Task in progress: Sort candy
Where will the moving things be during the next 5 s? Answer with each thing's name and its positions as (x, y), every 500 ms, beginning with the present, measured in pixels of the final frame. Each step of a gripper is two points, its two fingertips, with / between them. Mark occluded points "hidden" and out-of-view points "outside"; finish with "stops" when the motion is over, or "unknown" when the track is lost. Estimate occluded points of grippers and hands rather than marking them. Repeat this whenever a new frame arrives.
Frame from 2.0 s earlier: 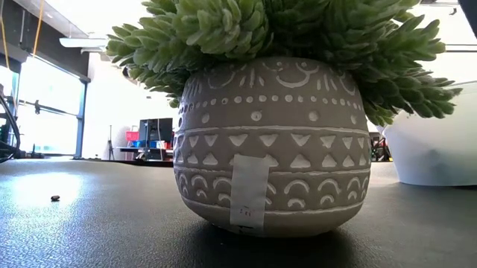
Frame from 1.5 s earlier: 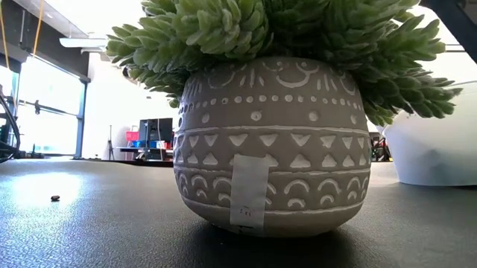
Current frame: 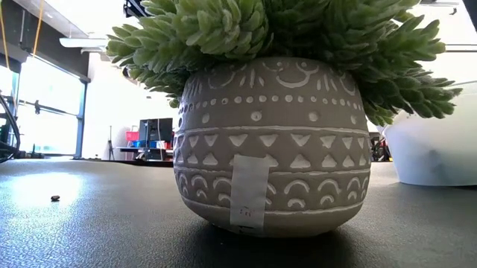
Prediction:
left gripper: (159, 39)/(168, 36) (161, 38)/(170, 35) (164, 37)/(172, 34) (165, 36)/(173, 33) (167, 35)/(174, 32) (168, 32)/(176, 30) (170, 30)/(177, 29) (170, 30)/(177, 28) (168, 32)/(174, 31) stops
right gripper: (343, 37)/(354, 37) (366, 44)/(377, 45) (390, 51)/(400, 52) (405, 55)/(415, 57) (384, 46)/(395, 48) (350, 36)/(363, 36) (316, 31)/(334, 31) (288, 33)/(316, 33) (271, 36)/(313, 36) (263, 40)/(316, 40) (256, 41)/(319, 41)

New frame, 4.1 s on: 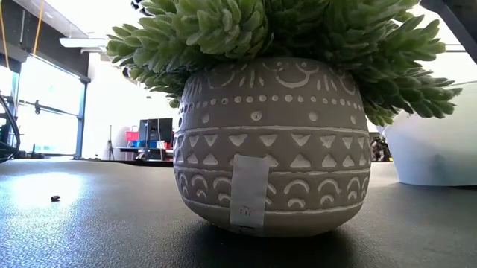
right gripper: (268, 37)/(313, 37) (262, 40)/(316, 40) (255, 41)/(320, 41) (252, 41)/(320, 41) (251, 41)/(320, 41) (250, 41)/(320, 41) stops

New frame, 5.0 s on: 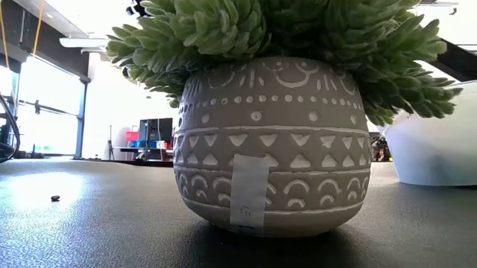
right gripper: (250, 45)/(320, 45) (250, 45)/(320, 45) (250, 45)/(320, 45) (247, 47)/(320, 47) (244, 49)/(321, 48) (240, 51)/(323, 48) (236, 52)/(324, 48) (227, 60)/(328, 52) (224, 71)/(328, 60) (235, 82)/(324, 71) (248, 93)/(322, 81)

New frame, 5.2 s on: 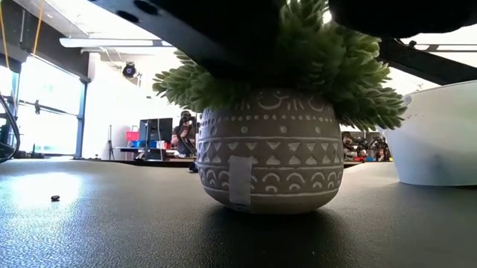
left gripper: (168, 42)/(174, 40) (169, 42)/(174, 40) (169, 42)/(174, 40) (162, 47)/(167, 45) (169, 75)/(176, 72) (190, 116)/(198, 113) (219, 134)/(231, 131) (238, 144)/(252, 142) (243, 151)/(257, 149) (244, 155)/(256, 153) (245, 159)/(255, 157)
right gripper: (253, 97)/(320, 86) (256, 99)/(320, 88) (257, 74)/(316, 67) (268, 49)/(313, 48) (276, 60)/(307, 60) (276, 86)/(298, 86) (276, 102)/(294, 102) (276, 106)/(294, 106) stops

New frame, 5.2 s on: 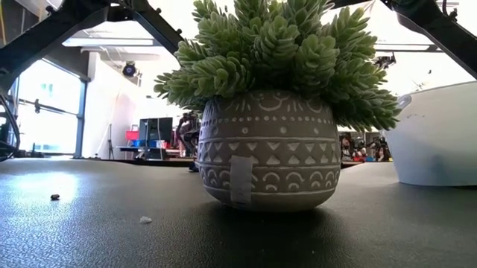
left gripper: (246, 160)/(255, 159) (247, 160)/(254, 159) (246, 148)/(252, 147) (242, 115)/(248, 114) (234, 96)/(240, 95) (230, 90)/(236, 89) (233, 77)/(239, 76) (243, 62)/(249, 60) (247, 58)/(253, 57) (249, 57)/(255, 55) (247, 55)/(260, 54)
right gripper: (276, 108)/(294, 108) (276, 108)/(294, 108) (276, 108)/(294, 108) (276, 106)/(294, 106) (276, 102)/(294, 102) (276, 89)/(294, 89) (276, 68)/(294, 68) (273, 57)/(291, 57) (272, 56)/(287, 56) (272, 56)/(281, 56) (272, 56)/(279, 56)

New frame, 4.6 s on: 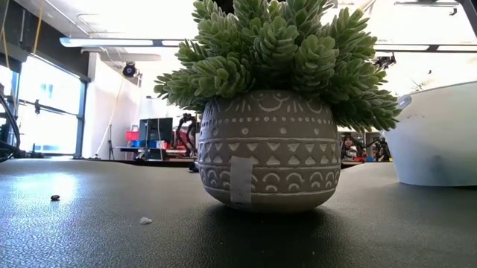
left gripper: (249, 57)/(255, 55) (246, 55)/(261, 54) (246, 55)/(261, 54) (243, 57)/(258, 56) (231, 61)/(246, 59) (211, 61)/(226, 58) (201, 64)/(216, 60) (198, 71)/(214, 67) (195, 79)/(212, 74) (188, 89)/(204, 85) (182, 100)/(197, 95)
right gripper: (272, 56)/(279, 56) (272, 56)/(279, 56) (272, 56)/(279, 56) (277, 56)/(285, 56) (295, 60)/(303, 60) (335, 68)/(343, 69) (354, 78)/(363, 80) (355, 91)/(364, 93) (356, 104)/(364, 106) (339, 96)/(350, 97) (323, 87)/(335, 89)

